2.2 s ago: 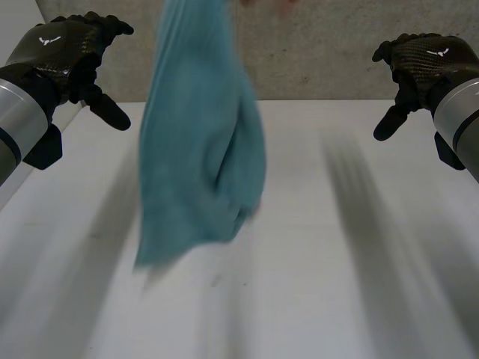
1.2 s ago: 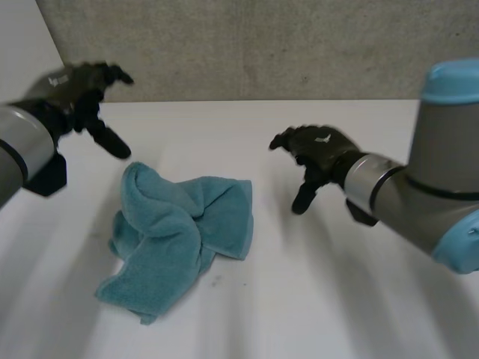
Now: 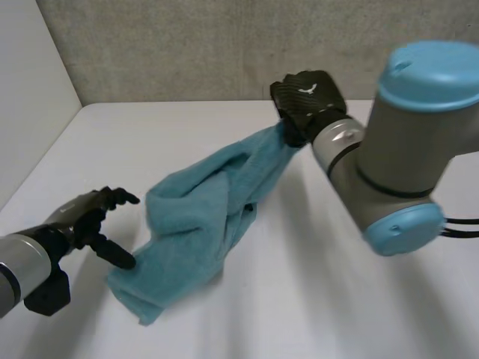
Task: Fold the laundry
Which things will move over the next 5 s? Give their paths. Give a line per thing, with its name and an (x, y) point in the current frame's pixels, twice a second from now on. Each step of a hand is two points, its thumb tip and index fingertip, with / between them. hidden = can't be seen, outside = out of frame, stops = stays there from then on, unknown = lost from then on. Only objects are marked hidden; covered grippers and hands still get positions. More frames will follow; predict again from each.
teal towel: (201, 218) (233, 146) (254, 123) (258, 196) (262, 202) (247, 155) (236, 118) (252, 172) (250, 190) stops
left hand: (132, 264)/(138, 201) (111, 139)/(111, 99) (102, 88)/(99, 64) (119, 182)/(121, 158) (124, 82)/(127, 55) (143, 28)/(137, 7) (126, 72)/(127, 48) (134, 163)/(142, 138) (116, 179)/(123, 156) (106, 180)/(112, 159) (107, 182)/(113, 161)
right hand: (290, 141)/(283, 121) outside outside (433, 209)/(412, 187) (419, 200)/(376, 142) (323, 128)/(304, 86) (341, 79)/(334, 63) (346, 212)/(332, 180) (380, 237)/(362, 201) (393, 244)/(374, 214) (386, 237)/(374, 214)

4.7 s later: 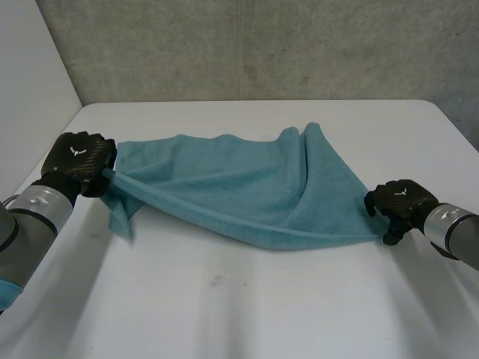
teal towel: (249, 190) (249, 188) (254, 190) (259, 191) (264, 192) (267, 196) (270, 200) (268, 194) (266, 188) (266, 188) (305, 196)
left hand: (107, 182)/(113, 161) (108, 182)/(114, 162) (121, 209)/(128, 184) (133, 236)/(142, 206) (141, 253)/(151, 219) (130, 225)/(140, 196) (119, 198)/(130, 174) (126, 177)/(142, 135) (125, 175)/(147, 112) (137, 214)/(150, 146) (142, 226)/(154, 158)
right hand: (388, 242)/(372, 214) (385, 234)/(375, 214) (418, 219)/(410, 200) (451, 204)/(446, 186) (475, 191)/(471, 174) (463, 188)/(455, 170) (451, 184)/(440, 166) (426, 174)/(418, 137) (432, 150)/(426, 90) (431, 211)/(419, 163) outside

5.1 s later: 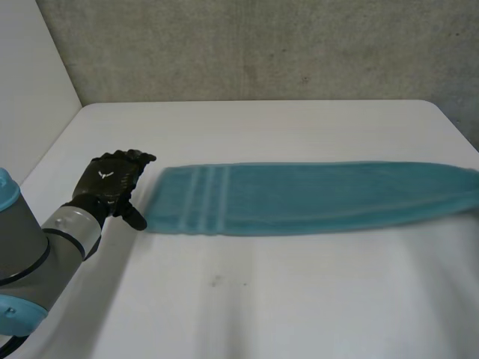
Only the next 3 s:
teal towel: (314, 197) (315, 200) (270, 199) (264, 200) (272, 199) (234, 198) (235, 202)
left hand: (143, 227)/(155, 159) (140, 226)/(151, 158) (146, 221)/(157, 152) (182, 194)/(198, 129) (183, 230)/(201, 170) (149, 217)/(162, 147) (216, 191)/(232, 123)
right hand: outside (386, 153)/(372, 132) (211, 227)/(192, 202) (337, 221)/(322, 164) (367, 212)/(362, 196) (216, 212)/(185, 178) (267, 181)/(252, 121)

